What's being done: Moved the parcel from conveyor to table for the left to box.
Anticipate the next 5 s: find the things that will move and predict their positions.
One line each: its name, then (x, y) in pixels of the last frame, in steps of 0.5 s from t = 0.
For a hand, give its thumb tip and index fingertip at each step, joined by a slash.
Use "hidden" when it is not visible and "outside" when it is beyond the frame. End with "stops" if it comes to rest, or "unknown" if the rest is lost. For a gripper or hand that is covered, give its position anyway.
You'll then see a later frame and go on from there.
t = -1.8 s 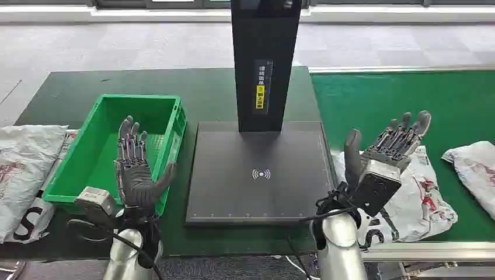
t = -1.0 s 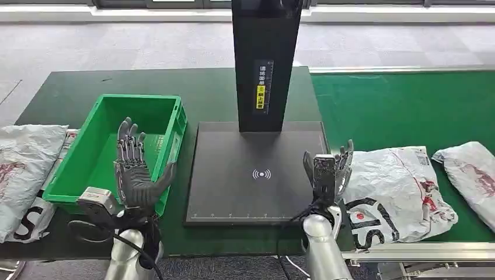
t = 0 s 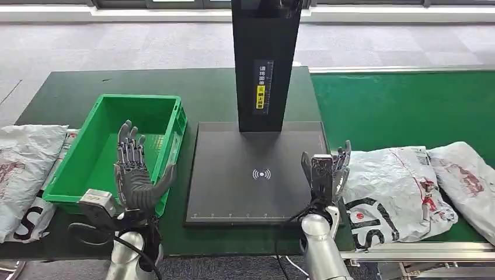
white parcel with black lettering: (393, 195) (393, 195) (393, 195) (392, 194) (391, 193) (390, 192) (389, 191) (385, 189) (383, 187) (382, 187) (384, 178)
crumpled grey parcel with faded red print: (472, 189) (469, 191) (466, 193) (464, 193) (462, 193) (460, 194) (458, 194) (454, 195) (450, 195) (446, 196) (442, 196)
left robot hand: (172, 166)/(142, 137) (169, 168)/(140, 138) (166, 170)/(138, 139) (153, 173)/(124, 141) (149, 173)/(120, 142) stops
right robot hand: (305, 154)/(340, 149) (323, 150)/(372, 142) (341, 147)/(404, 135) (388, 163)/(453, 155) (396, 178)/(457, 169) (392, 190)/(444, 182) (391, 198)/(431, 193) (391, 200)/(418, 192) (390, 201)/(409, 191) (389, 200)/(407, 191) (391, 194)/(410, 186)

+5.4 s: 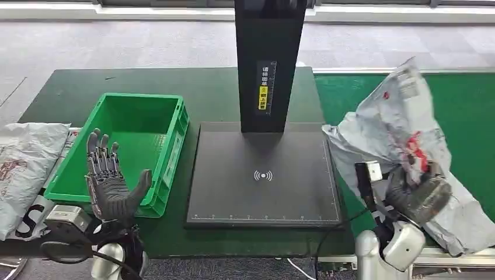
white parcel with black lettering: (391, 143) (414, 129) (355, 140) (257, 164) (230, 177) (227, 179) (231, 177) (233, 176) (234, 175) (237, 173) (230, 167)
crumpled grey parcel with faded red print: (439, 199) (432, 198) (424, 198) (415, 197) (408, 197) (401, 197) (395, 197) (386, 197) (377, 196) (372, 197) (368, 197)
left robot hand: (147, 172)/(115, 144) (147, 172)/(115, 144) (151, 171)/(119, 143) (159, 169)/(127, 141) (166, 166)/(135, 139) (165, 167)/(134, 140) (177, 168)/(145, 140) (231, 180)/(207, 140) (267, 188)/(252, 151) (265, 185)/(254, 162) (254, 175)/(246, 160)
right robot hand: (398, 170)/(424, 165) (430, 164)/(464, 164) (381, 163)/(411, 162) (295, 167)/(312, 161) (271, 174)/(284, 160) (280, 166)/(307, 142) (317, 159)/(349, 125) (415, 183)/(437, 113) (472, 204)/(488, 112) (476, 206)/(490, 114) (476, 205)/(489, 115)

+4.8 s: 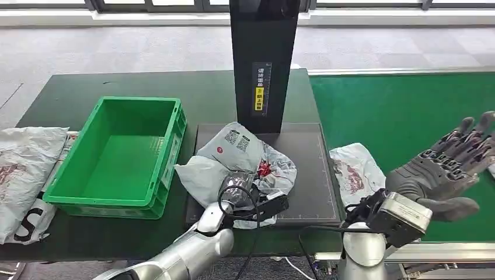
white parcel with black lettering: (238, 172) (217, 160) (182, 127) (155, 108) (139, 107) (128, 122) (120, 134) (120, 140) (124, 144) (128, 149) (128, 150)
flat white parcel with bright red print: (493, 170) (492, 172) (491, 175) (490, 178) (489, 182) (487, 185) (485, 188) (481, 190) (476, 192) (472, 193) (464, 193)
left robot hand: (259, 182)/(251, 166) (246, 165)/(239, 151) (213, 123)/(205, 107) (187, 99)/(177, 82) (174, 99)/(164, 83) (162, 110)/(151, 94) (150, 120)/(136, 101) (136, 121)/(114, 95) (120, 117)/(86, 82) (104, 112)/(59, 70) (175, 130)/(139, 101)
right robot hand: (476, 206)/(490, 114) (475, 204)/(486, 116) (468, 202)/(489, 119) (463, 200)/(490, 122) (460, 200)/(488, 125) (458, 199)/(486, 125) (454, 199)/(481, 127) (447, 197)/(475, 130) (440, 194)/(468, 132) (433, 190)/(461, 134) (388, 152)/(461, 145)

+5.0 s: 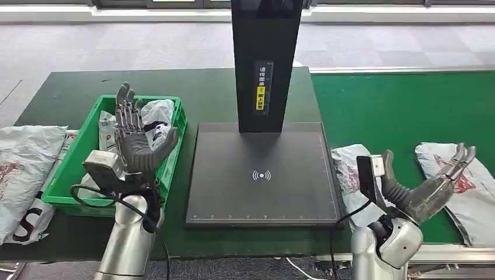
crumpled grey parcel with faded red print: (367, 197) (367, 197) (368, 197) (369, 197) (368, 197) (367, 192) (384, 169) (406, 145) (302, 135) (266, 147) (254, 164)
flat white parcel with bright red print: (464, 193) (457, 193) (451, 194) (445, 194) (439, 194) (433, 194) (426, 194) (419, 194) (411, 194) (404, 194) (397, 194)
left robot hand: (175, 130)/(139, 101) (181, 165)/(151, 119) (184, 176)/(154, 129) (187, 187)/(158, 140) (190, 189)/(160, 143) (197, 190)/(164, 148) (206, 194)/(171, 152) (210, 193)/(176, 152) (213, 189)/(179, 150) (216, 187)/(183, 148) (220, 187)/(187, 147)
right robot hand: (388, 152)/(461, 145) (384, 161)/(450, 161) (374, 171)/(424, 171) (363, 181)/(399, 181) (359, 183)/(388, 186) (360, 181)/(378, 186) (386, 169)/(406, 172) (420, 164)/(447, 162) (333, 143)/(353, 138) (297, 147)/(311, 139) (281, 158)/(291, 144)

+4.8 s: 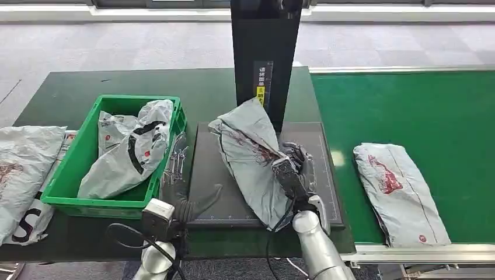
crumpled grey parcel with faded red print: (254, 161) (254, 168) (257, 174) (264, 177) (265, 178) (265, 178) (268, 181) (272, 189) (271, 199) (258, 179) (242, 150)
flat white parcel with bright red print: (400, 194) (392, 194) (386, 195) (379, 195) (371, 195) (368, 195) stops
left robot hand: (220, 186)/(186, 147) (221, 187)/(188, 148) (224, 187)/(190, 148) (239, 174)/(209, 132) (248, 168)/(223, 122) (255, 164)/(234, 125) (269, 170)/(255, 145) (276, 182)/(270, 168) (275, 192)/(271, 180) (261, 171)/(252, 157) (243, 143)/(230, 127)
right robot hand: (282, 156)/(289, 145) (280, 160)/(295, 144) (289, 158)/(316, 134) (383, 172)/(426, 107) (443, 191)/(488, 99) (437, 190)/(493, 114) (421, 159)/(494, 135) (414, 140)/(494, 139) (413, 138)/(494, 139) (416, 139)/(494, 141) (420, 139)/(494, 144)

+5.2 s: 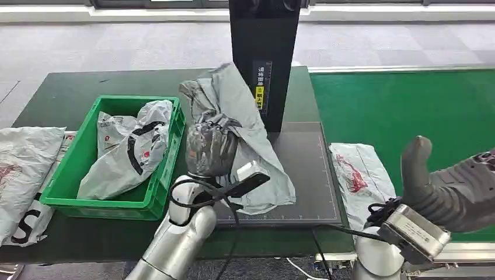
crumpled grey parcel with faded red print: (236, 139) (142, 110) (106, 108) (101, 121) (108, 138) (107, 149) stops
left robot hand: (236, 131)/(220, 114) (139, 106)/(113, 90) (107, 110)/(78, 92) (102, 121)/(73, 106) (104, 131)/(76, 123) (88, 135)/(46, 125) (72, 135)/(15, 121) (88, 131)/(29, 119) (121, 127)/(70, 116) (138, 144)/(97, 111) (162, 165)/(131, 117)
right robot hand: (422, 139)/(494, 145) (426, 141)/(494, 150) (430, 141)/(494, 152) (430, 139)/(494, 152) (427, 136)/(494, 150) (420, 133)/(494, 144) (404, 129)/(494, 131) (410, 135)/(494, 141) (426, 149)/(494, 166) (418, 161)/(486, 183) (396, 173)/(452, 199)

